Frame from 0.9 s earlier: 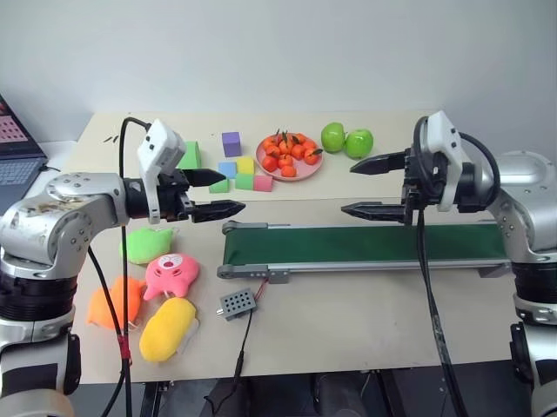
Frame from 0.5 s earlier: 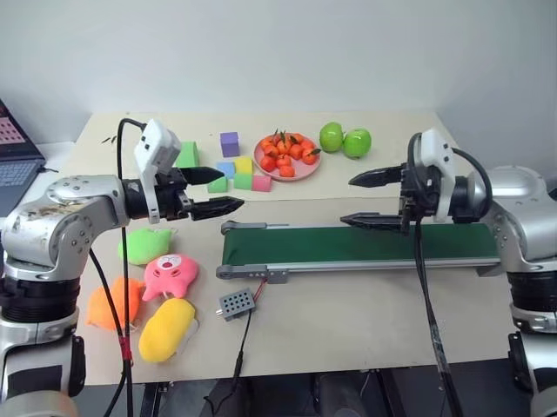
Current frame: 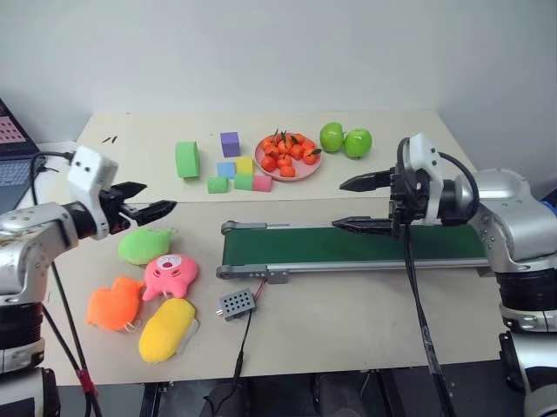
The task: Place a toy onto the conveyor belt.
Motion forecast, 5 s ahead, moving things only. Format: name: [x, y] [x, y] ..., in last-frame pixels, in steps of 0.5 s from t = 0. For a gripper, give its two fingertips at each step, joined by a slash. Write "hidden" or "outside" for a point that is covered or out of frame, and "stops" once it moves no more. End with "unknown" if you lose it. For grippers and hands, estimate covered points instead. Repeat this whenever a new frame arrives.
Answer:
orange plush toy: [116, 304] [110, 309] [112, 307] [114, 306] [117, 303] [121, 301] [125, 300] [105, 285] [136, 226] [205, 186] [244, 199]
left gripper: [147, 186]/[178, 202] [66, 277]/[13, 338] [87, 294]/[78, 328] [80, 308]/[91, 332] [82, 320]/[92, 345] [98, 310]/[102, 328] [115, 301]/[113, 310] [95, 288]/[93, 298] [124, 228]/[122, 239] [194, 185]/[194, 197] [242, 200]/[237, 215]
right gripper: [339, 187]/[331, 223] [313, 188]/[312, 223] [306, 189]/[307, 226] [307, 189]/[309, 227] [308, 189]/[309, 228] [316, 185]/[317, 225] [324, 181]/[325, 222] [312, 180]/[315, 221] [307, 181]/[309, 221] [311, 182]/[311, 220] [313, 182]/[312, 219]

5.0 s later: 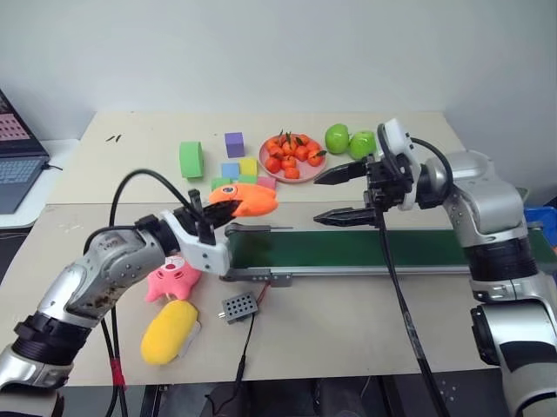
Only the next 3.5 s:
orange plush toy: [244, 199] [254, 231] [276, 243] [323, 242] [373, 242] [422, 242] [469, 242] [507, 242]
left gripper: [242, 200]/[237, 215] [252, 234]/[245, 249] [256, 238]/[251, 259] [241, 204]/[253, 243] [233, 201]/[250, 235] [236, 186]/[254, 218] [245, 168]/[263, 200] [246, 155]/[265, 185]
right gripper: [313, 182]/[312, 219] [318, 182]/[316, 220] [324, 182]/[320, 219] [328, 182]/[323, 220] [343, 187]/[334, 223] [355, 185]/[344, 221] [365, 182]/[351, 218] [372, 180]/[356, 216]

